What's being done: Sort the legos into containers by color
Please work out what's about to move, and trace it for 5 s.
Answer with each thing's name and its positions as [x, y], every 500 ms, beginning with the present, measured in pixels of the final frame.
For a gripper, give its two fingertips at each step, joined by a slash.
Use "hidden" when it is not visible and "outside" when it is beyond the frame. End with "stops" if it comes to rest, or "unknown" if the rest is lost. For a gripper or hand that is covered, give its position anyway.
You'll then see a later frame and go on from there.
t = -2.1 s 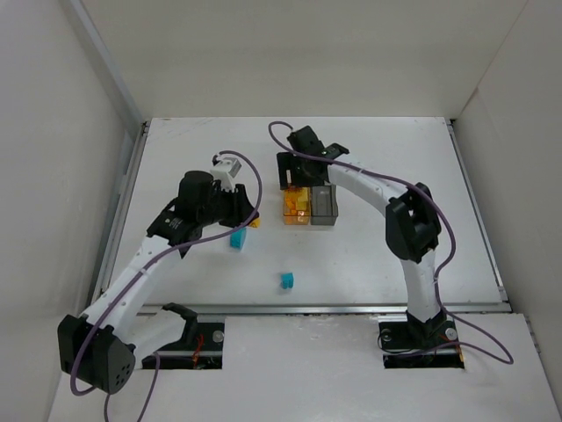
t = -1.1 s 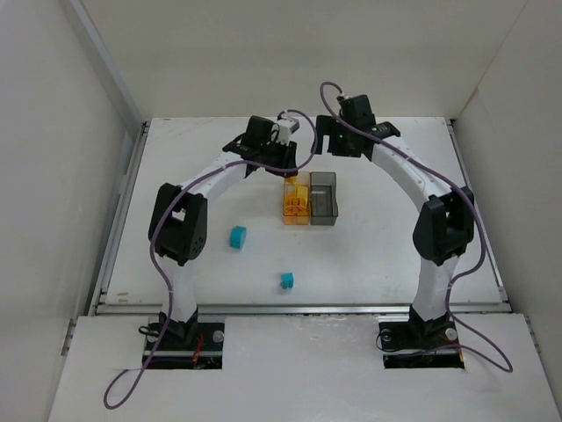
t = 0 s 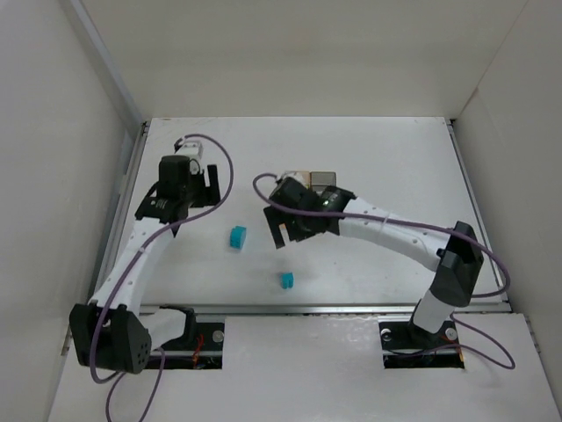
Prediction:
small teal lego brick: [287, 280] [287, 280] [287, 280] [297, 251] [316, 196] [333, 179] [323, 195] [322, 207] stops
rounded teal lego piece: [239, 236] [239, 236] [239, 236] [239, 236] [239, 236] [239, 236] hidden hidden [246, 229] [255, 225] [258, 233]
square teal lego brick: [235, 239] [235, 239] [235, 239] [235, 239] [235, 239] [235, 239] hidden hidden hidden [262, 221] [269, 230]
robot's left gripper: [193, 192]/[218, 192] [174, 193]/[203, 191] [172, 193]/[202, 191] [175, 192]/[205, 191] [172, 192]/[201, 191] [211, 201]/[237, 214] [223, 225]/[244, 244] [228, 243]/[234, 249] [233, 236]/[239, 242] [248, 223]/[251, 233] [260, 234]/[261, 246]
robot's right gripper: [279, 240]/[308, 230] [274, 278]/[301, 267] [282, 283]/[296, 277] [281, 278]/[290, 274] [303, 202]/[313, 201] [329, 180]/[338, 179] [316, 189]/[331, 188] [311, 188]/[330, 186] [311, 192]/[334, 187] [296, 214]/[312, 195] [270, 232]/[277, 203]

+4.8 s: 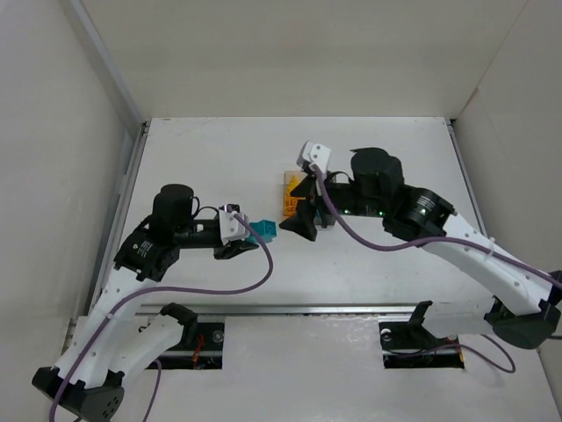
rounded teal lego piece: [258, 232] [258, 234] [257, 232] [258, 236] [259, 228] [261, 224] [261, 224] [263, 227] [263, 227] [281, 217] [316, 171]
square teal lego brick: [269, 229] [270, 230] [269, 228] [289, 195] hidden [320, 189] [324, 193] [324, 191] hidden [324, 191] [324, 191]
robot's right gripper: [278, 223]/[288, 195] [265, 239]/[270, 216] [264, 230]/[267, 218] [283, 202]/[290, 192] [321, 180]/[330, 180] [315, 191]/[323, 192] [309, 189]/[330, 187] [282, 222]/[287, 195] [263, 233]/[263, 222] [286, 218]/[289, 207] [313, 177]/[320, 171]

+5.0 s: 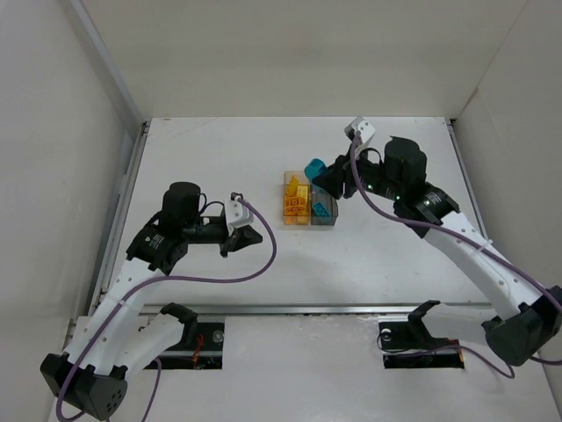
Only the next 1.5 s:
rounded teal lego piece: [316, 171] [322, 181] [323, 193] [322, 195]
robot's left gripper: [263, 238]/[263, 239] [244, 211]/[262, 240] [241, 209]/[260, 237] [232, 206]/[256, 230]
robot's right gripper: [313, 179]/[319, 172] [319, 183]/[328, 182] [310, 184]/[336, 185] [353, 153]/[381, 160]

